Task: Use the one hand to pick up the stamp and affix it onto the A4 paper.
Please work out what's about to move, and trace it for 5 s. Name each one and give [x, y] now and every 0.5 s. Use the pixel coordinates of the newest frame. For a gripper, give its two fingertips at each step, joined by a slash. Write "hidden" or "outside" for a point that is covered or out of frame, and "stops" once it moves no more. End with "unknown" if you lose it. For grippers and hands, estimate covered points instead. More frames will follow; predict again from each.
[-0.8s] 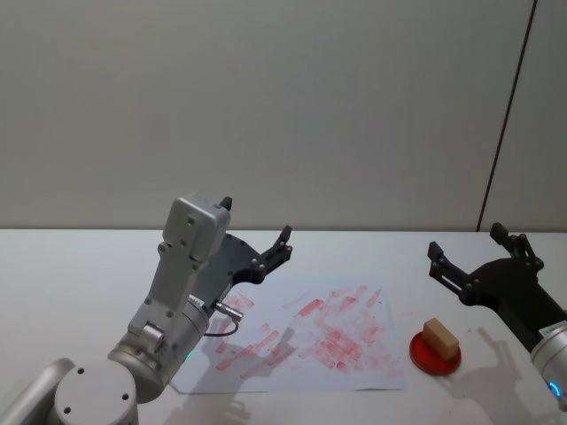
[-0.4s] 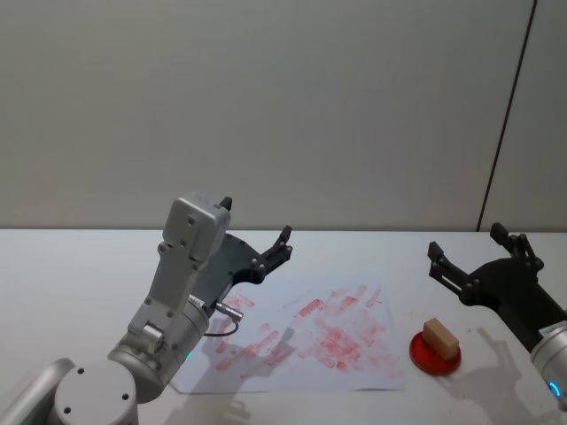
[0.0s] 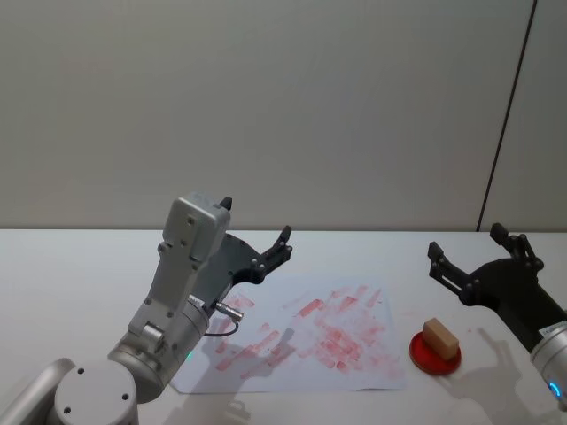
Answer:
wooden block stamp: [440, 339] [440, 339] [440, 339] [440, 339] [440, 339] [437, 333] [413, 327] [381, 338] [363, 356] [360, 358] [371, 331]
robot's right gripper: [435, 249]/[493, 231] [425, 281]/[480, 259] [423, 323]/[474, 301] [421, 342]/[467, 321] [427, 344]/[453, 333] [433, 333]/[444, 328] [412, 324]/[422, 319] [375, 337]/[385, 330] [359, 357]/[369, 350] [355, 362]/[364, 355] [357, 352]/[366, 344]

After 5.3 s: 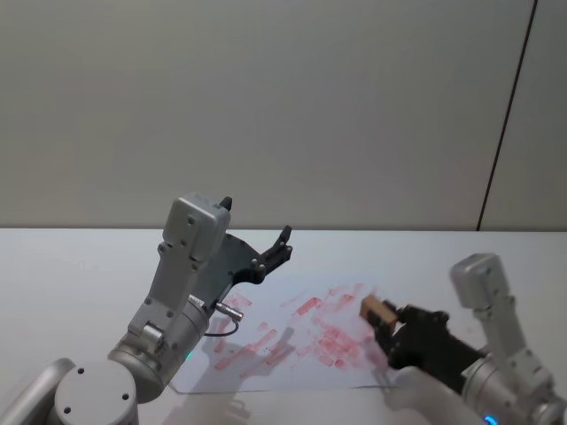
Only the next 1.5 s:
wooden block stamp: [377, 314] [416, 305] [433, 327] [438, 337]
robot's right gripper: [373, 317]/[383, 310] [412, 306]/[423, 300] [428, 327]/[438, 321] [432, 340]/[443, 334]

